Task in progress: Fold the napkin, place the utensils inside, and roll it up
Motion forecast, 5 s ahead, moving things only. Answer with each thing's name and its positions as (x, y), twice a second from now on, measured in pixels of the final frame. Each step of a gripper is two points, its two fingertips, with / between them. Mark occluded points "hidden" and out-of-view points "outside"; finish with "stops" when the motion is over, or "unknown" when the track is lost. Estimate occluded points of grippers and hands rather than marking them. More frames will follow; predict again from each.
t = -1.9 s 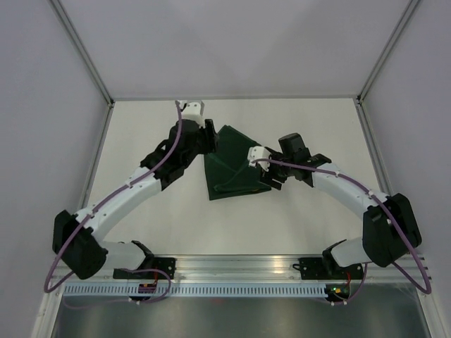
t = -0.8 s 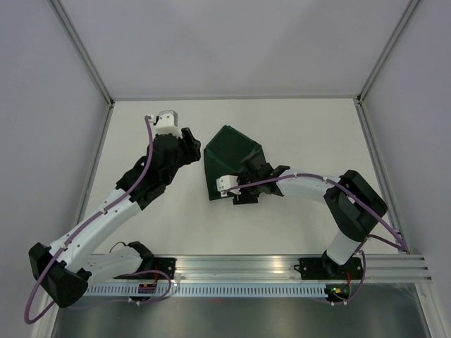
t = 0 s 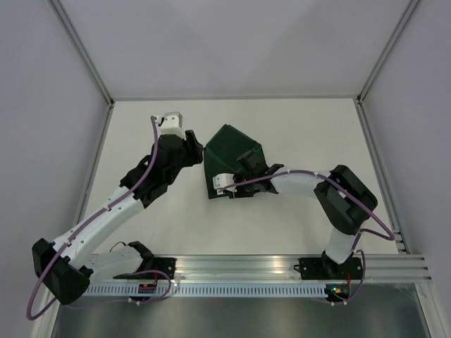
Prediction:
dark green napkin: (235, 165) (234, 163) (235, 167) (247, 175) (253, 179) (254, 180) (255, 180) (258, 181) stops
robot's left gripper: (188, 147)/(201, 146) (192, 149)/(204, 148) (193, 161)/(202, 161) (212, 187)/(220, 190) (236, 199)/(247, 209) (245, 199)/(251, 214) (246, 198)/(251, 214) (251, 199)/(254, 213) (256, 209)/(256, 209) stops
robot's right gripper: (238, 193)/(237, 183) (236, 189)/(235, 187) (238, 192)/(238, 191) (249, 204)/(249, 204) (252, 208)/(252, 208) (253, 208)/(253, 208) (254, 208)/(254, 208) (256, 210)/(256, 210) (258, 209)/(258, 209) (263, 188)/(263, 181) (283, 192)/(285, 182)

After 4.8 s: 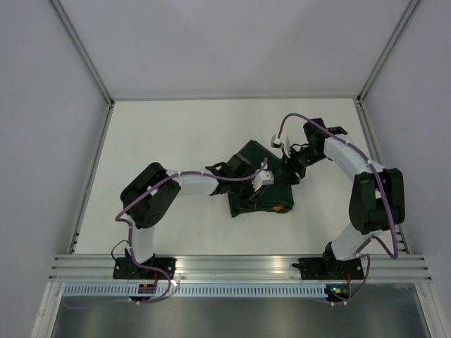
dark green napkin: (259, 182) (256, 184) (255, 185) (254, 186) (254, 187) (255, 189) (261, 192) (263, 193) stops
robot's left gripper: (257, 209)/(257, 209) (256, 211)/(256, 211) (253, 213)/(253, 213) (253, 213)/(253, 213) (251, 214)/(251, 214) (248, 199)/(249, 200) (231, 184)/(235, 187) (253, 199)/(258, 208) (259, 214)/(262, 224) (264, 214)/(267, 225) (269, 222)/(269, 222)
robot's right gripper: (279, 185)/(281, 177) (281, 199)/(283, 186) (266, 218)/(264, 203) (258, 217)/(256, 205) (257, 214)/(257, 213) (261, 216)/(261, 215) (266, 219)/(265, 219) (268, 221)/(268, 221) stops

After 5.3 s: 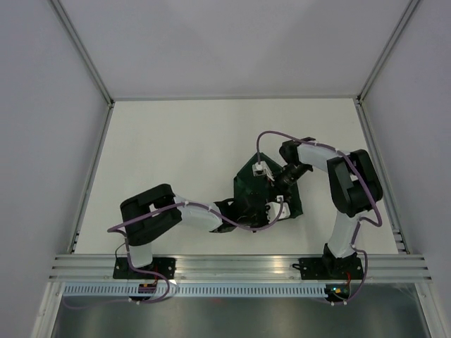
dark green napkin: (267, 192) (268, 192) (268, 192) (266, 197) (266, 197) (267, 197) (270, 197) (276, 197) stops
robot's left gripper: (270, 220)/(270, 220) (272, 219)/(272, 219) (271, 219)/(271, 219) (269, 224)/(269, 224) (269, 224)/(269, 224) (266, 219)/(268, 220) (250, 191)/(252, 191) (253, 199)/(258, 205) (269, 216)/(271, 225) (275, 220)/(276, 230) (276, 224)/(276, 224)
robot's right gripper: (272, 212)/(270, 204) (288, 194)/(290, 181) (282, 221)/(282, 204) (274, 223)/(273, 206) (270, 224)/(270, 217) (270, 224)/(269, 221) (273, 223)/(273, 221) (277, 223)/(277, 221) stops

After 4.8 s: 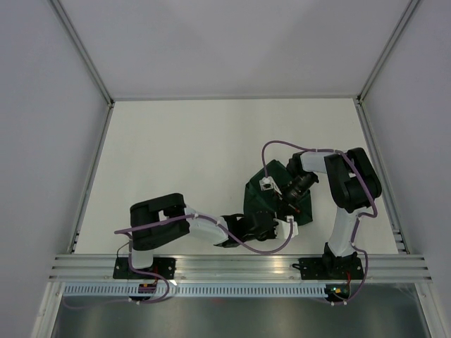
robot's left gripper: (275, 222)/(276, 224) (277, 224)/(277, 224) (275, 222)/(275, 222) (273, 219)/(273, 219) (273, 219)/(273, 219) (272, 220)/(272, 220) (260, 208)/(262, 209) (245, 188)/(248, 190) (260, 199)/(266, 211) (271, 206)/(275, 224) (274, 212)/(276, 225)
robot's right gripper: (279, 225)/(279, 224) (280, 222)/(279, 215) (294, 188)/(296, 178) (290, 215)/(292, 199) (280, 226)/(279, 209) (275, 220)/(275, 213) (270, 216)/(270, 213) (273, 213)/(272, 210) (277, 219)/(276, 217) stops

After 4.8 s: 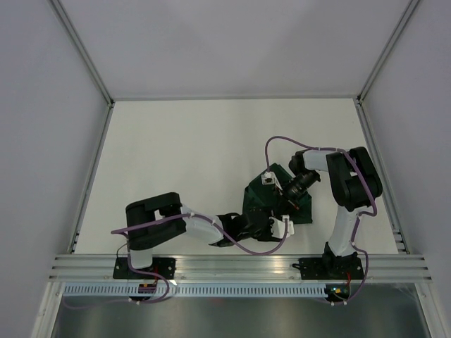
dark green napkin: (278, 199) (278, 199) (280, 198) (278, 197) (278, 197) (277, 198) (275, 198) (274, 195) (273, 187) (275, 191) (277, 192)
robot's left gripper: (273, 211)/(276, 228) (275, 218)/(275, 221) (276, 217)/(277, 218) (274, 214)/(274, 215) (274, 216)/(274, 216) (272, 216)/(273, 217) (271, 218)/(272, 218) (266, 210)/(270, 210) (241, 176)/(246, 175) (249, 185)/(256, 192) (265, 202)/(267, 217)
robot's right gripper: (278, 221)/(277, 220) (278, 221)/(277, 219) (281, 212)/(280, 202) (292, 192)/(296, 178) (291, 208)/(293, 193) (281, 220)/(281, 204) (275, 223)/(274, 210) (272, 214)/(272, 211) (272, 206)/(272, 204) (274, 208)/(274, 206) (275, 210)/(275, 209)

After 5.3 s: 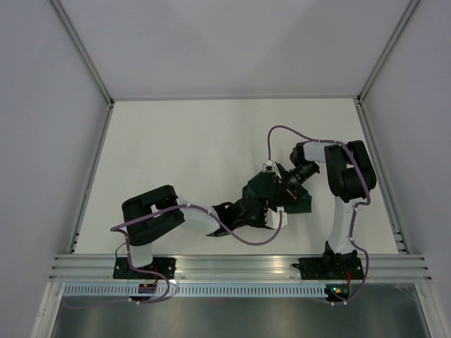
dark green napkin: (277, 192) (278, 193) (278, 188) (277, 189) (274, 192) (271, 199) (270, 199) (271, 197) (272, 200) (273, 202) (274, 204)
robot's left gripper: (268, 200)/(269, 214) (271, 209)/(271, 209) (271, 206)/(271, 206) (272, 204)/(272, 204) (269, 207)/(269, 207) (266, 213)/(266, 213) (264, 214)/(266, 214) (255, 195)/(260, 198) (247, 185)/(253, 191) (270, 205)/(272, 215) (272, 209)/(273, 220)
robot's right gripper: (275, 210)/(275, 209) (276, 211)/(276, 209) (280, 191)/(282, 181) (301, 179)/(306, 168) (289, 209)/(292, 193) (275, 215)/(276, 197) (273, 212)/(273, 210) (273, 209)/(273, 207) (274, 211)/(274, 209) (275, 215)/(275, 214) (276, 216)/(275, 215)

